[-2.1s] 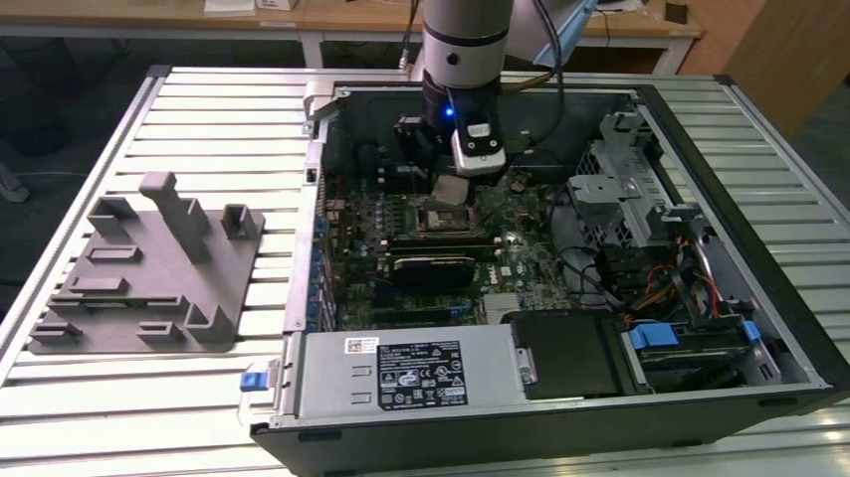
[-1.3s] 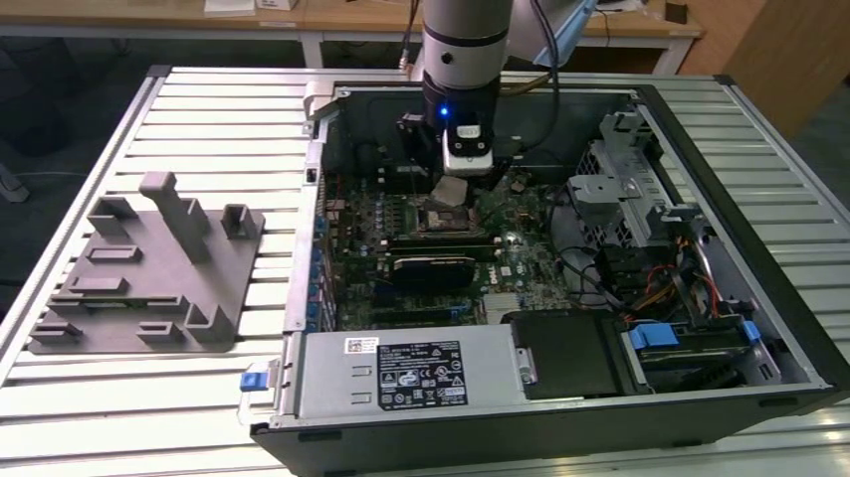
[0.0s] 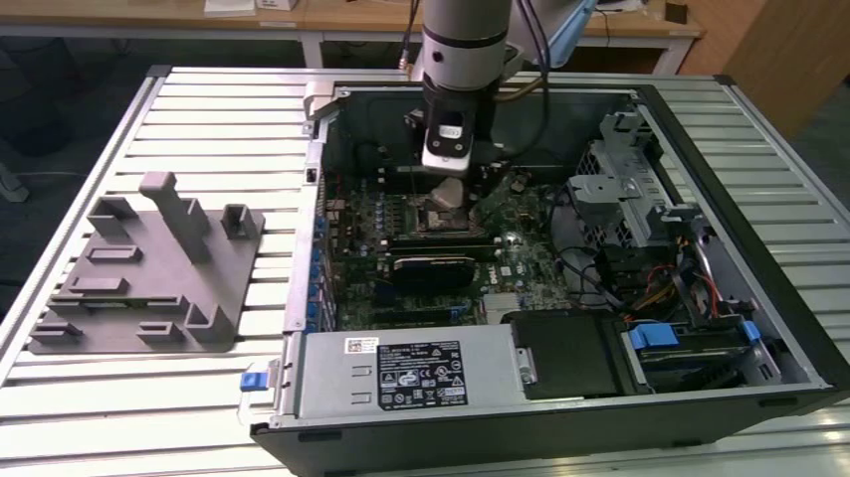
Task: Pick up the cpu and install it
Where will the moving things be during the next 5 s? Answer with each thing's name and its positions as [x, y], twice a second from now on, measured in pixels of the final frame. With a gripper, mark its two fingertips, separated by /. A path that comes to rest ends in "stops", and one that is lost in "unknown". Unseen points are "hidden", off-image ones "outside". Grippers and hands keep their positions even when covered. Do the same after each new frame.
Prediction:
gripper: [465, 206]/[438, 189] [465, 208]/[439, 189] [463, 210]/[441, 189] [462, 211]/[442, 190] [461, 213]/[443, 190] [459, 214]/[444, 190] [458, 215]/[446, 191] stops

